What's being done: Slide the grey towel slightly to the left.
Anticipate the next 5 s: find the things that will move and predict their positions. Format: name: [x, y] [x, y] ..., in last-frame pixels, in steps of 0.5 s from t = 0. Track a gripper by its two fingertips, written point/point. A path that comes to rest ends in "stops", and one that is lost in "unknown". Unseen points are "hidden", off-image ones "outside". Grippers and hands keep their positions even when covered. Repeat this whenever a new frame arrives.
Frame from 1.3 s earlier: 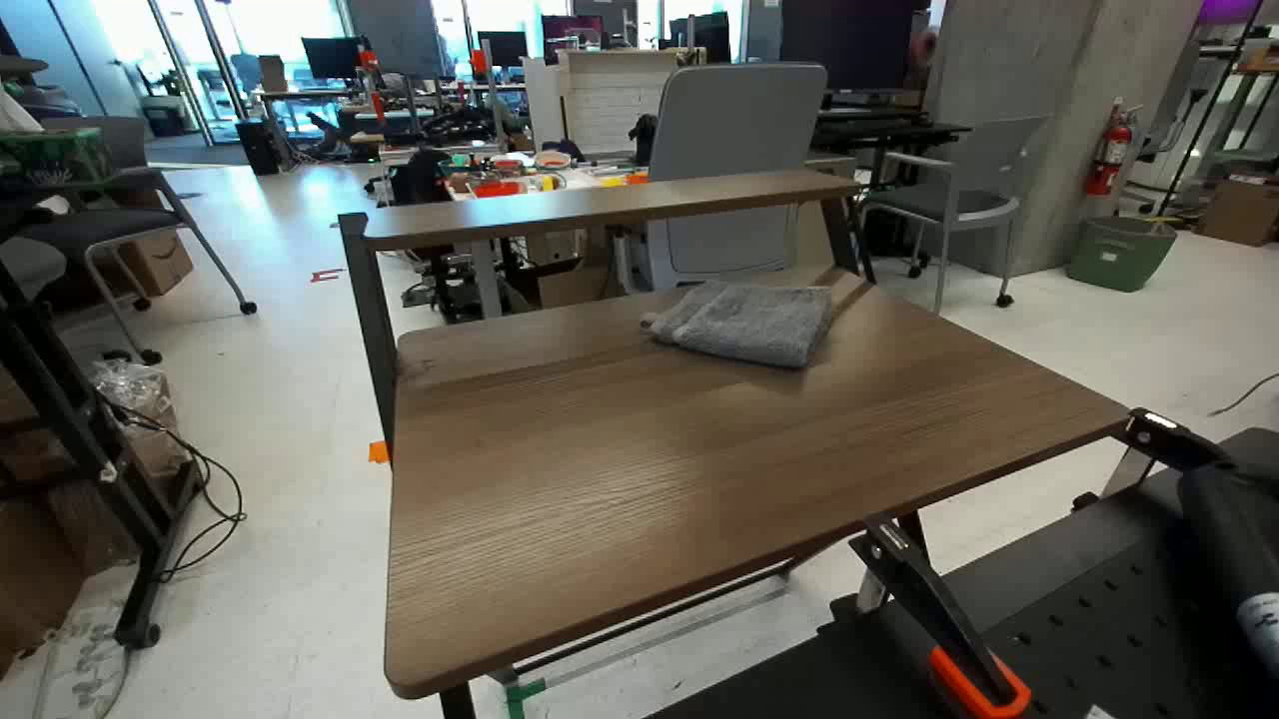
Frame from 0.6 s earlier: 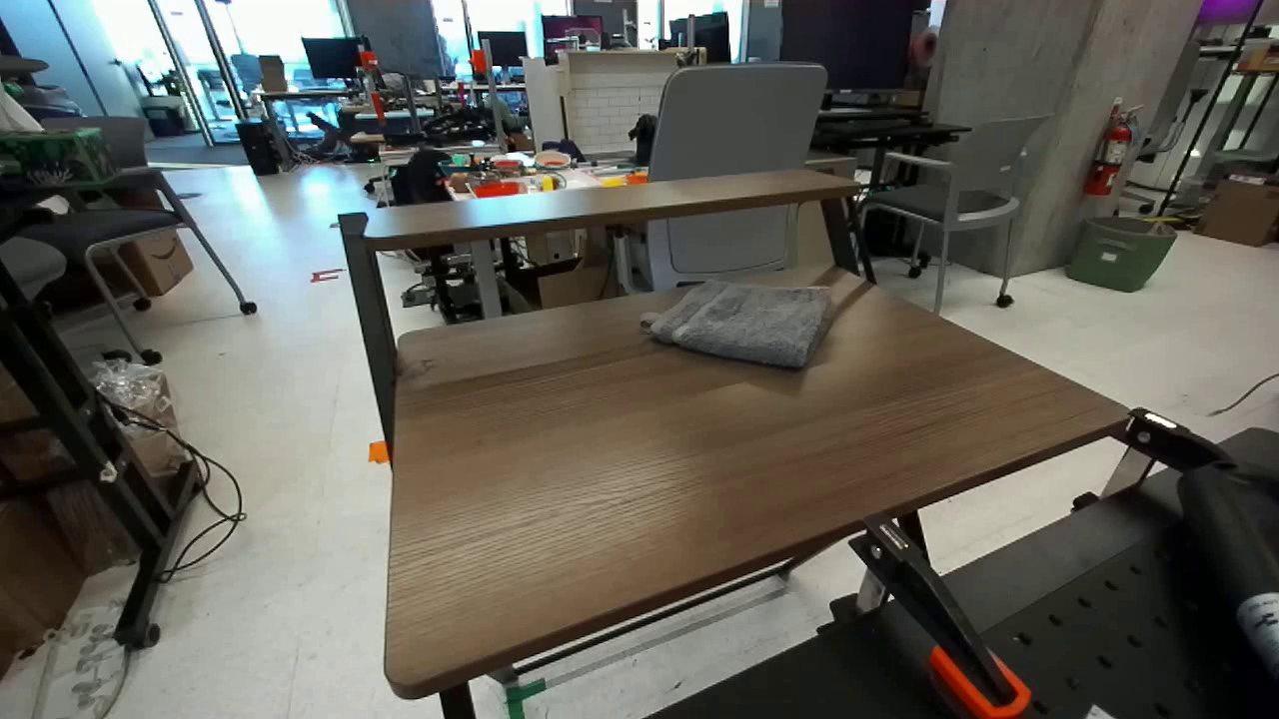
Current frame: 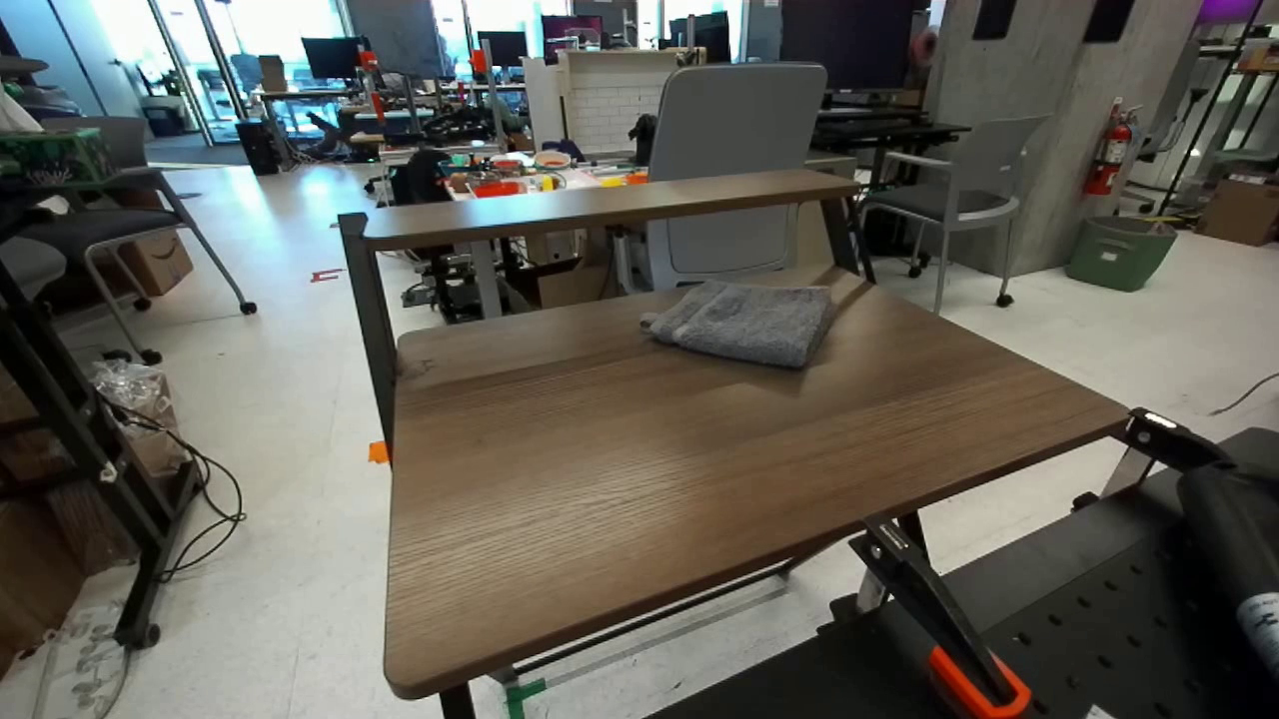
grey folded towel: [745, 322] [745, 322] [745, 322] [745, 322] [745, 322] [745, 322] [745, 322] [745, 322] [732, 321] [698, 321] [654, 325]
robot gripper: [987, 38]/[1101, 40] [960, 57]/[1069, 56] [932, 75]/[1037, 73] [880, 105]/[978, 100] [793, 164]/[878, 156] [737, 229]/[814, 218] [712, 283]/[786, 268] [703, 324]/[771, 304] [691, 337]/[751, 314] [661, 338]/[713, 311] [619, 344]/[664, 312]

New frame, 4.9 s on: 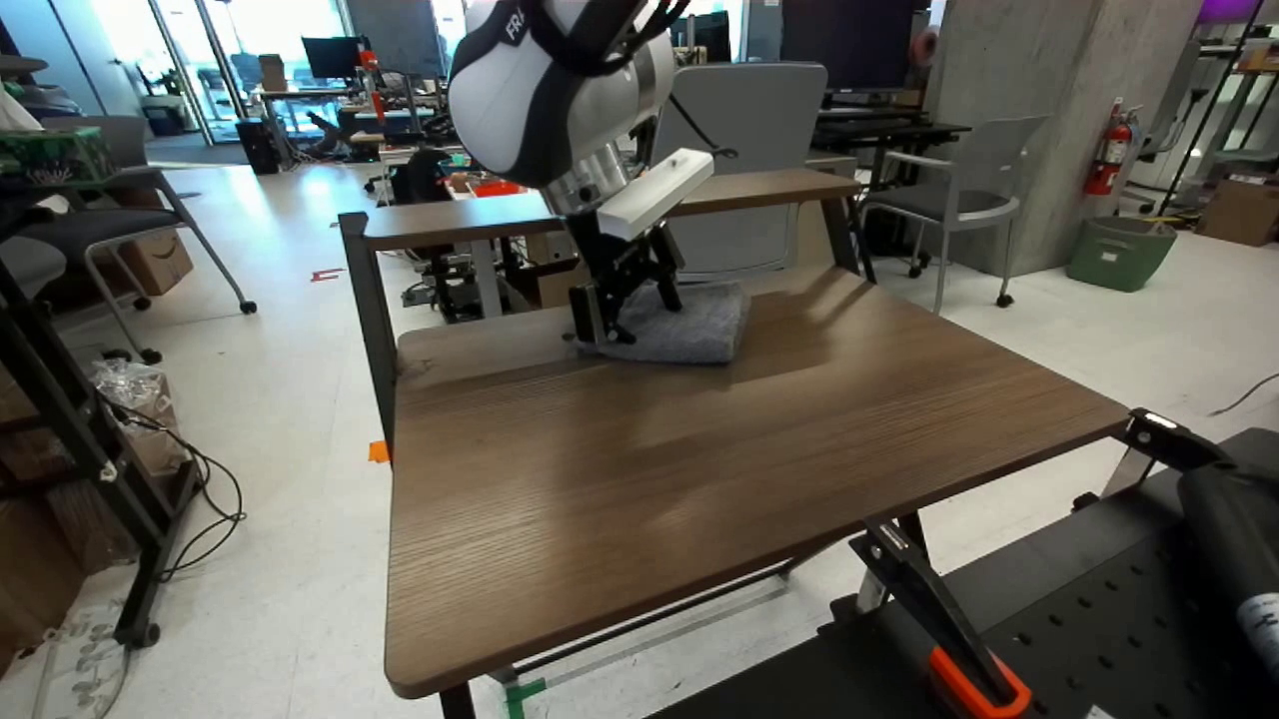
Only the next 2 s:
grey folded towel: [665, 324] [623, 330] [581, 337] stops
robot gripper: [630, 342]/[675, 310] [592, 352]/[634, 317] [555, 362]/[593, 325] [530, 299]/[572, 257] [508, 224]/[554, 177]

